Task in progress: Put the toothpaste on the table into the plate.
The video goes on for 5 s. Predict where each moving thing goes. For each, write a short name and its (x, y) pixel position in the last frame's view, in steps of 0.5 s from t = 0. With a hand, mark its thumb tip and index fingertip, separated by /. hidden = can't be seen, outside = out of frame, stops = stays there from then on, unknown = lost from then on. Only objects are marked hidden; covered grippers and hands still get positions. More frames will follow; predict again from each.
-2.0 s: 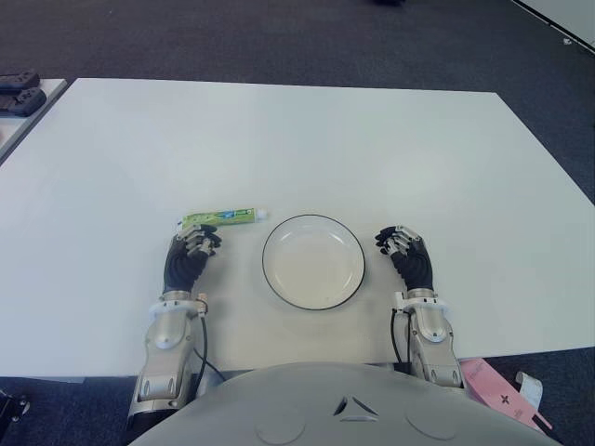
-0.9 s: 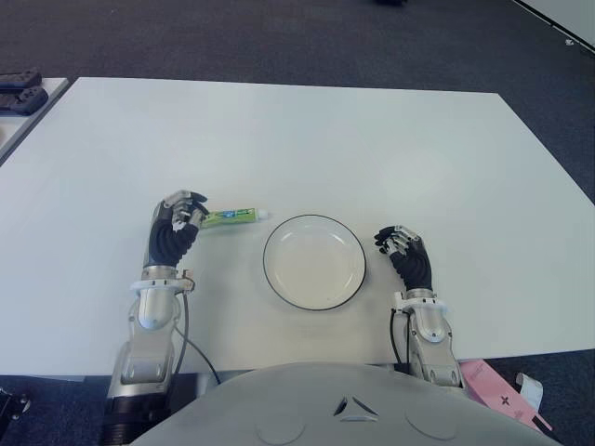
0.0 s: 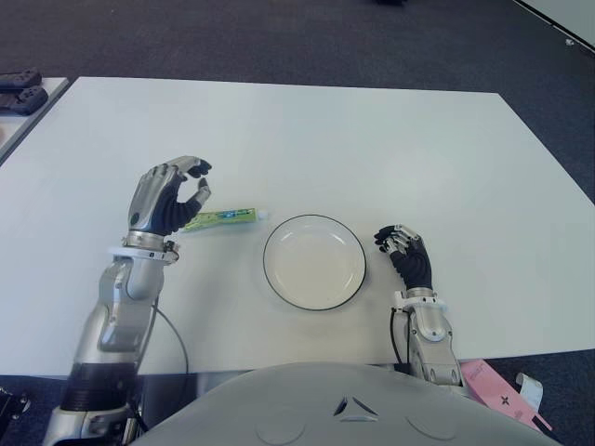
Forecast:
green toothpaste tube: (222, 218) (222, 218) (222, 218) (222, 218) (222, 218) (222, 218) (224, 218) (214, 218) (208, 219) (202, 218) (195, 219)
left robot hand: (203, 179)/(211, 167) (235, 190)/(233, 160) (241, 208)/(242, 177) (243, 226)/(249, 198) (244, 245)/(256, 219) (240, 249)/(253, 226) (248, 245)/(257, 222) (242, 230)/(252, 209) (235, 221)/(245, 201) (232, 217)/(241, 203) (228, 212)/(235, 205)
right robot hand: (389, 240)/(378, 232) (389, 240)/(379, 232) (390, 241)/(381, 234) (392, 243)/(382, 236) (394, 245)/(384, 238) (395, 246)/(385, 239) (397, 250)/(386, 243) stops

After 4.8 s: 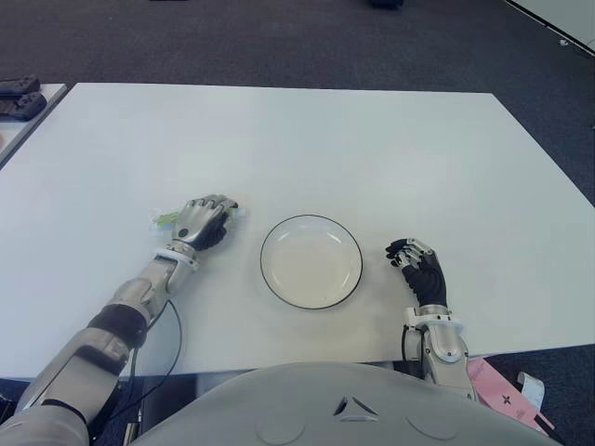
green toothpaste tube: (198, 217) (192, 221) (186, 225) (179, 228) (169, 231) (154, 223) (166, 229) (203, 248) (215, 252) stops
left robot hand: (230, 214)/(237, 205) (226, 211)/(232, 205) (222, 208)/(227, 204) (215, 209)/(221, 206) (205, 212)/(212, 209) (189, 198)/(198, 192) (176, 177)/(187, 169) (171, 159)/(182, 148) (227, 160)/(242, 149) (261, 175)/(276, 165) (242, 206)/(247, 198)

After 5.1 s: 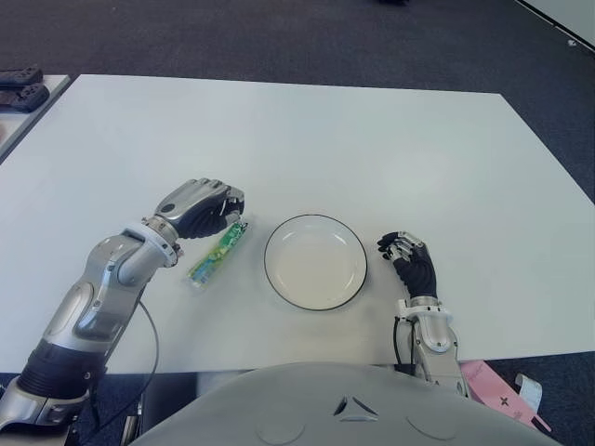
green toothpaste tube: (218, 253) (218, 253) (218, 253) (218, 253) (218, 253) (218, 253) (213, 248) (209, 245) (205, 243) stops
left robot hand: (238, 213)/(242, 204) (240, 228)/(233, 206) (244, 242)/(227, 209) (253, 249)/(230, 212) (251, 255)/(221, 224) (234, 263)/(201, 240) (218, 262)/(189, 241) (211, 259)/(185, 239) (205, 256)/(182, 236) stops

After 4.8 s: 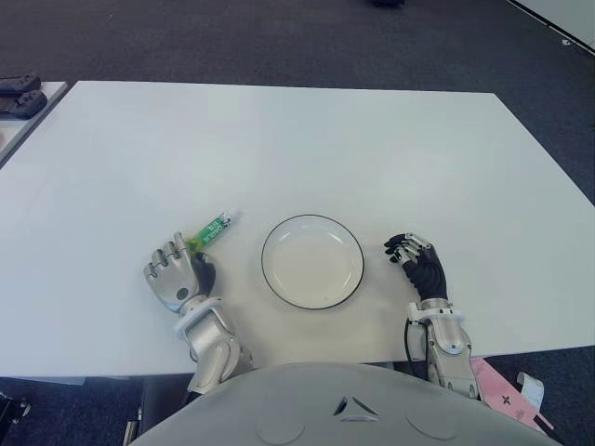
green toothpaste tube: (199, 242) (205, 242) (212, 242) (216, 242) (216, 242) (216, 242) (215, 238) (220, 217) (236, 198) (266, 183) (320, 220)
left robot hand: (202, 255)/(179, 235) (203, 253)/(187, 236) (204, 252)/(194, 236) (205, 251)/(198, 237) (205, 251)/(198, 237) (205, 251)/(199, 236) (203, 246)/(197, 232) (206, 224)/(201, 209) (220, 204)/(217, 188) (248, 188)/(244, 167) (300, 216)/(303, 198)

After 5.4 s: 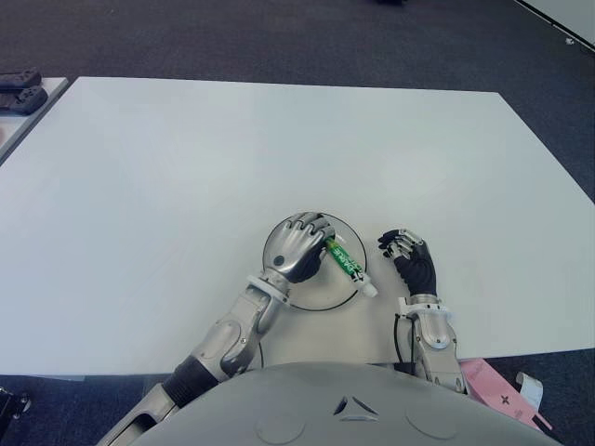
green toothpaste tube: (342, 257) (345, 263) (342, 258) (341, 258) (344, 254) (324, 266) (315, 268) stops
left robot hand: (325, 246)/(333, 232) (329, 249)/(337, 237) (324, 247)/(333, 234) (322, 246)/(330, 233) (316, 248)/(319, 223) (307, 242)/(299, 195) (307, 238)/(297, 187) (303, 234)/(282, 180) (271, 230)/(253, 193) (239, 225)/(224, 206) (209, 225)/(207, 217)

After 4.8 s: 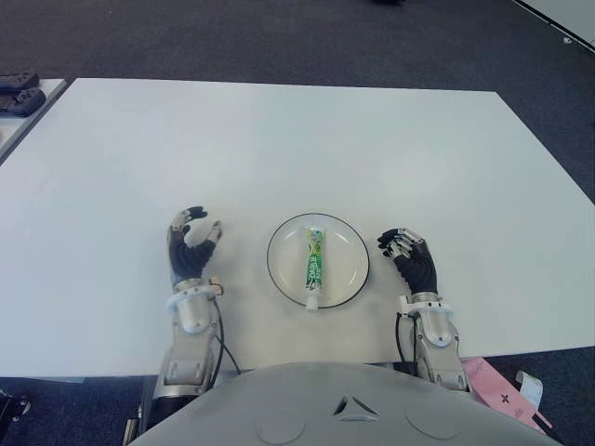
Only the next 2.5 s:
left robot hand: (219, 222)/(206, 214) (193, 229)/(207, 223) (204, 218)/(218, 213) (230, 218)/(244, 216) (242, 223)/(255, 214) (245, 226)/(258, 217)

